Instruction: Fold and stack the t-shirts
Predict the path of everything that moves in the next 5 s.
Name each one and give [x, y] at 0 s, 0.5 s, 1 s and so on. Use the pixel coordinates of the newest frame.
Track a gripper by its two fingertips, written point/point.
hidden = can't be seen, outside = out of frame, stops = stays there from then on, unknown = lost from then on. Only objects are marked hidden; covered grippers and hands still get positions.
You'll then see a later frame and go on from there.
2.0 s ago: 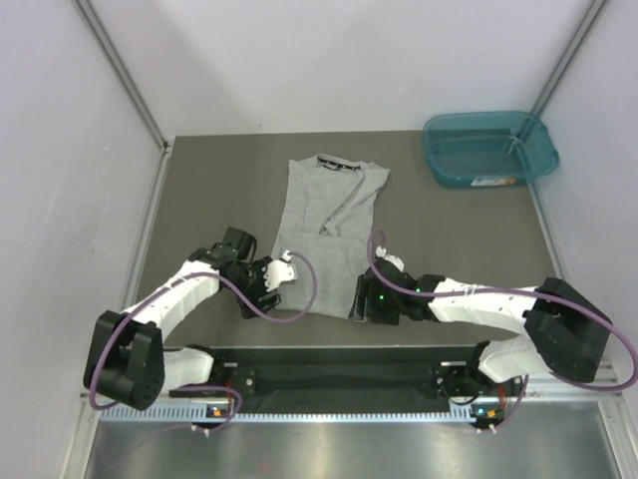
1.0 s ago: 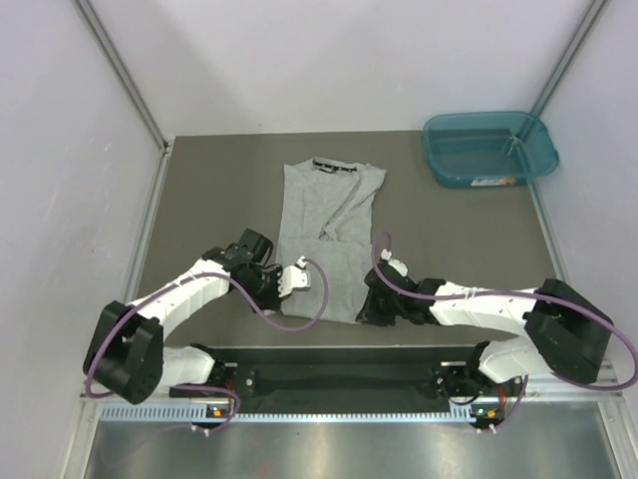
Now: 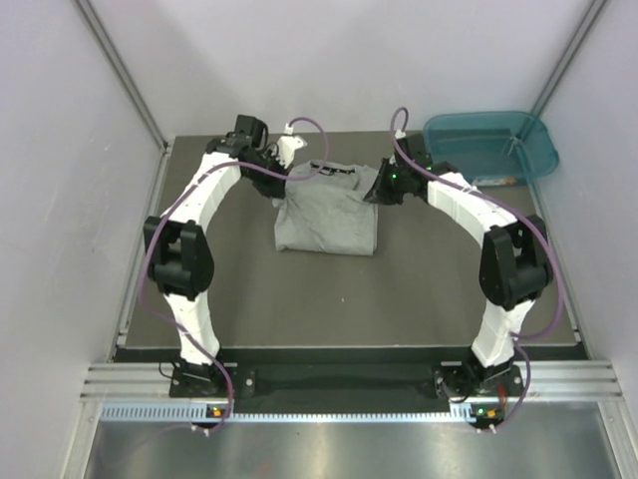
grey t-shirt: [327, 208] [329, 205] [329, 199] [330, 198] [330, 199] [330, 199] [333, 199] [326, 240] [323, 263] stops
robot's left gripper: [284, 197]/[284, 197] [284, 184]/[284, 184] [283, 167]/[283, 167] [272, 153]/[294, 165] [265, 184]/[282, 191] [272, 223]/[288, 230] [287, 227]/[287, 227] [273, 275]/[273, 275] [247, 282]/[256, 294] [260, 234]/[274, 241] [274, 235]/[274, 235]
robot's right gripper: [367, 200]/[368, 200] [370, 181]/[370, 181] [370, 171]/[370, 171] [370, 165]/[381, 173] [377, 185]/[396, 193] [363, 231]/[375, 236] [374, 233]/[374, 233] [383, 271]/[383, 271] [381, 288]/[396, 293] [364, 217]/[379, 219] [365, 219]/[365, 219]

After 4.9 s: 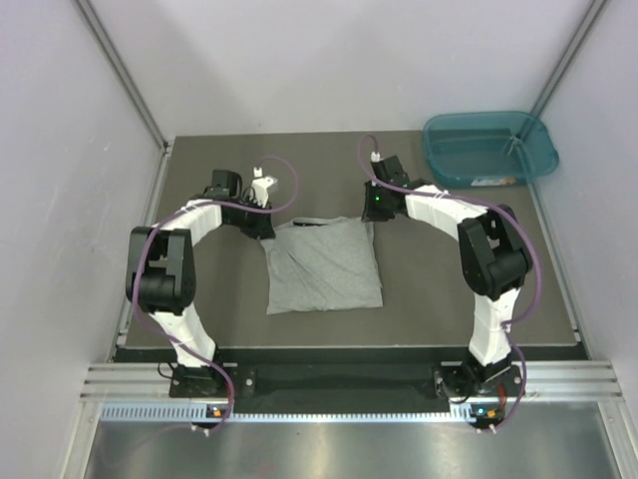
robot's left gripper: [274, 235]/[275, 235] [276, 220]/[276, 220] [280, 212]/[286, 216] [254, 214]/[267, 219] [263, 280]/[276, 289] [278, 291]/[279, 293] [277, 292]/[277, 292] [269, 298]/[269, 298] [264, 288]/[269, 298] [258, 228]/[269, 234] [269, 223]/[278, 227]
robot's right gripper: [364, 219]/[366, 219] [380, 214]/[380, 214] [380, 214]/[380, 214] [365, 185]/[379, 186] [299, 212]/[309, 209] [298, 220]/[307, 218] [297, 222]/[306, 220] [306, 213]/[306, 213] [298, 208]/[310, 207] [350, 177]/[359, 177] [368, 222]/[378, 224]

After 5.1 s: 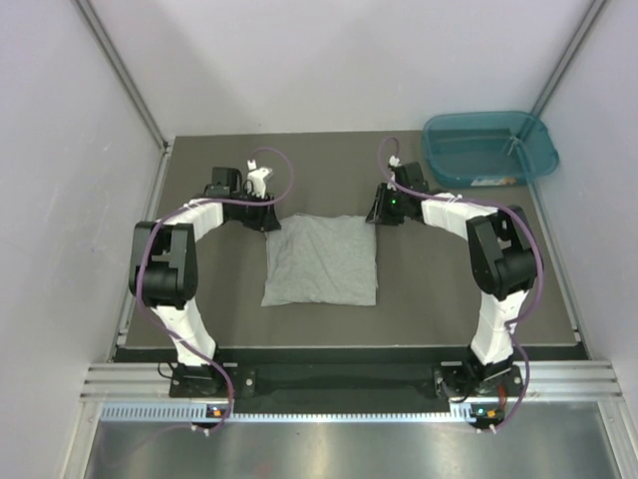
grey t-shirt: [321, 259] [321, 258] [320, 256] [320, 256] [320, 256] [320, 256] [320, 256] [320, 256] [324, 257] [354, 262] [400, 266]
robot's left gripper: [273, 224]/[281, 227] [269, 223]/[269, 223] [259, 213]/[271, 216] [250, 223]/[265, 228] [273, 260]/[273, 260] [264, 263]/[264, 263] [260, 262]/[270, 266] [254, 255]/[265, 257] [250, 255]/[261, 258] [243, 230]/[255, 235] [271, 193]/[281, 198]
robot's right gripper: [368, 220]/[374, 221] [374, 219]/[374, 219] [368, 210]/[382, 213] [372, 247]/[386, 251] [369, 252]/[372, 253] [364, 248]/[376, 252] [363, 247]/[377, 252] [368, 251]/[371, 252] [377, 253]/[377, 253] [415, 265]/[415, 265] [459, 271]/[459, 271]

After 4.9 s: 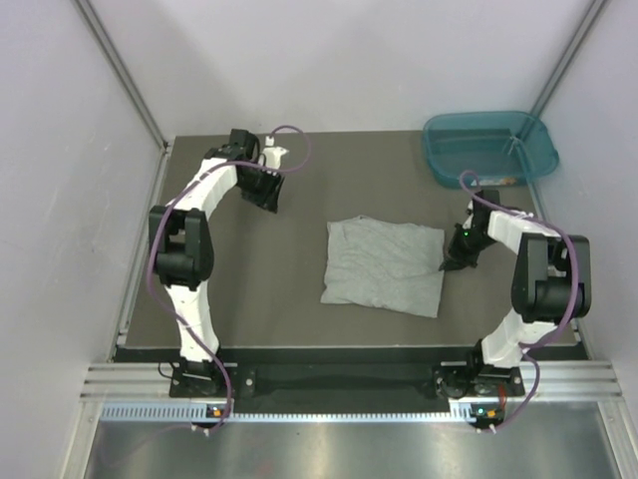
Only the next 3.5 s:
grey t-shirt: [385, 265] [438, 269] [473, 279] [499, 280] stops
robot's left gripper: [265, 207]/[276, 212] [280, 167]/[292, 174] [280, 169]/[292, 176] [274, 168]/[286, 175] [274, 166]/[286, 174] [270, 173]/[283, 180] [223, 193]/[250, 196] [194, 223]/[231, 226]
robot's right gripper: [443, 270]/[443, 270] [498, 261]/[498, 261] [543, 286]/[543, 286] [575, 265]/[575, 265] [565, 267]/[585, 260] [523, 222]/[549, 231] [490, 195]/[527, 206] [479, 202]/[516, 213]

